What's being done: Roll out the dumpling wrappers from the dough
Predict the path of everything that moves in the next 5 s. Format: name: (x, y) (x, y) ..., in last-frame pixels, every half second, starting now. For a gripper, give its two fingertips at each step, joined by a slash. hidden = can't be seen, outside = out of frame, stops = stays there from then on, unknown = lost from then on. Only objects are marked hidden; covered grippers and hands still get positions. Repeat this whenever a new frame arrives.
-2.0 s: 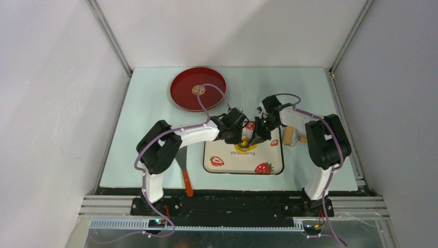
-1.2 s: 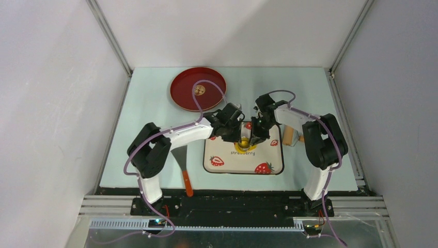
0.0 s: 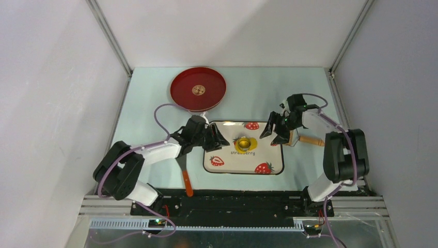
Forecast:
yellow dough trimming: (246, 145) (246, 145) (246, 145) (245, 145) (245, 144) (246, 143) (246, 143) (244, 143) (243, 143) (240, 143) (236, 145)
robot's left gripper: (223, 147)/(229, 144) (228, 150)/(231, 149) (228, 152)/(231, 151) (229, 153)/(231, 152) (230, 153)/(232, 152) (231, 153)/(233, 152) (231, 153)/(233, 152) (231, 153)/(233, 152) (216, 142)/(222, 140) (205, 139)/(211, 137) (199, 141)/(206, 138)
robot's right gripper: (261, 137)/(271, 143) (253, 144)/(258, 147) (253, 144)/(256, 146) (254, 144)/(254, 144) (254, 140)/(254, 140) (257, 138)/(263, 140) (256, 132)/(262, 135) (251, 129)/(255, 133) (245, 131)/(247, 133) (233, 128)/(235, 129) (223, 139)/(225, 140)

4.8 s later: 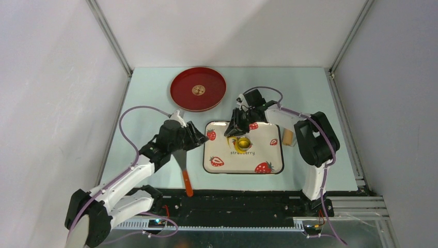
yellow dough trimming: (237, 144) (234, 147) (234, 151) (241, 157) (253, 149) (235, 141) (220, 136) (216, 134) (215, 136) (212, 140) (212, 140)
robot's left gripper: (201, 140)/(207, 138) (198, 142)/(205, 139) (197, 142)/(204, 139) (196, 142)/(204, 139) (193, 142)/(203, 138) (185, 141)/(195, 138) (180, 142)/(192, 139) (180, 143)/(192, 139) (181, 144)/(192, 140) (187, 145)/(198, 142) (196, 142)/(206, 138)
robot's right gripper: (225, 135)/(228, 136) (220, 143)/(222, 144) (226, 151)/(229, 151) (240, 150)/(244, 150) (254, 140)/(258, 141) (236, 119)/(239, 120) (218, 118)/(221, 119) (216, 126)/(226, 126) (213, 135)/(229, 131) (213, 141)/(228, 142) (218, 120)/(231, 123)

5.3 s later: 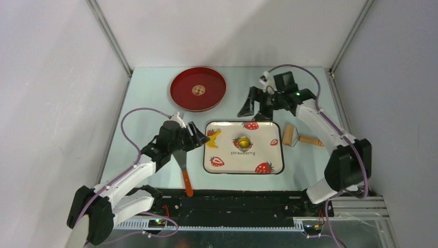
metal ring cutter: (244, 144) (244, 144) (244, 144) (244, 144) (244, 144) (244, 144) (245, 143) (245, 139) (221, 132) (185, 133) (169, 135)
robot's left gripper: (200, 142)/(209, 139) (225, 140)/(233, 138) (236, 143)/(242, 142) (235, 144)/(239, 144) (238, 144)/(240, 143) (239, 144)/(239, 144) (240, 142)/(240, 142) (240, 140)/(240, 140) (216, 130)/(216, 130) (166, 134)/(166, 134) (163, 135)/(163, 135)
robot's right gripper: (238, 116)/(251, 120) (274, 134)/(286, 143) (276, 141)/(288, 150) (276, 141)/(287, 151) (275, 141)/(286, 151) (275, 141)/(286, 151) (275, 141)/(286, 151) (274, 142)/(285, 151) (268, 144)/(280, 152) (260, 147)/(273, 155) (259, 149)/(272, 156)

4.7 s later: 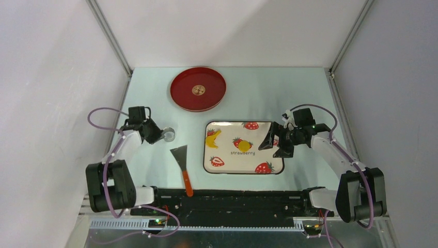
round red plate: (198, 89) (198, 89) (198, 89) (198, 89) (198, 89) (198, 89) (202, 90) (215, 92) (234, 96) (244, 97) (253, 97)
robot's left gripper: (163, 136)/(163, 136) (161, 137)/(165, 134) (158, 131)/(165, 125) (176, 121)/(185, 119) (187, 131)/(196, 129) (187, 139)/(195, 137) (186, 142)/(195, 141) (187, 147)/(195, 145) (192, 152)/(200, 150) (183, 162)/(193, 158) (180, 176)/(190, 172)
robot's right gripper: (259, 148)/(272, 155) (258, 148)/(272, 155) (249, 134)/(264, 139) (222, 98)/(236, 101) (219, 97)/(228, 102) (218, 97)/(222, 101) (222, 99)/(223, 100) (239, 101)/(240, 102) (268, 111)/(268, 111) (279, 111)/(283, 115) (278, 102)/(287, 110)

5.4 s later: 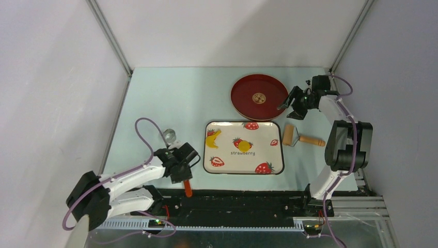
round red plate: (259, 97) (259, 97) (259, 97) (259, 97) (259, 97) (259, 97) (259, 97) (259, 97) (258, 99) (256, 104) (256, 105)
strawberry-print tray: (244, 147) (244, 147) (244, 147) (244, 147) (244, 147) (244, 147) (244, 147) (244, 147) (244, 149) (243, 154) (242, 156)
yellow dough disc: (244, 146) (244, 146) (244, 146) (244, 146) (244, 146) (244, 146) (244, 146) (244, 146) (244, 147) (243, 152) (243, 155)
orange-handled scraper: (183, 169) (186, 163) (194, 154) (203, 156) (213, 161) (216, 165) (215, 165) (210, 160) (208, 159) (208, 159) (211, 167)
robot's left gripper: (181, 180)/(188, 178) (187, 174)/(188, 174) (194, 161)/(195, 161) (196, 164)/(197, 164) (208, 166)/(208, 167) (208, 173)/(208, 173) (207, 171)/(208, 172) (204, 167)/(205, 167) (202, 166)/(202, 166) (202, 166)/(202, 167) (204, 173)/(205, 173)
robot's right gripper: (278, 108)/(287, 116) (278, 109)/(286, 117) (277, 114)/(285, 121) (273, 116)/(282, 123) (272, 120)/(282, 126) (273, 126)/(284, 131) (266, 114)/(278, 118) (253, 108)/(255, 108) (254, 120)/(254, 120) (255, 127)/(255, 127) (252, 119)/(265, 119)

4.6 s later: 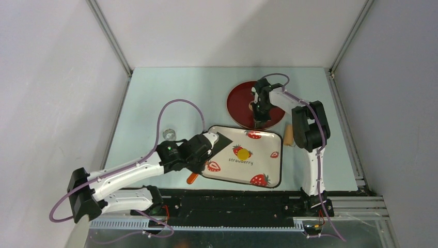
orange-handled scraper: (208, 160) (212, 170) (214, 174) (216, 175) (217, 174) (219, 172) (219, 171) (221, 170) (219, 169) (217, 168) (216, 167)
robot's left gripper: (202, 167)/(203, 167) (205, 176)/(205, 177) (207, 181)/(207, 181) (209, 181)/(209, 182) (209, 181)/(210, 182) (211, 181)/(211, 181) (212, 179)/(212, 180) (212, 178)/(212, 178) (213, 177)/(213, 178) (206, 178)/(206, 178) (209, 175)/(209, 175)
robot's right gripper: (255, 128)/(255, 128) (258, 115)/(271, 116) (279, 146)/(292, 151) (277, 150)/(286, 155) (278, 155)/(282, 157) (279, 156)/(279, 156) stops

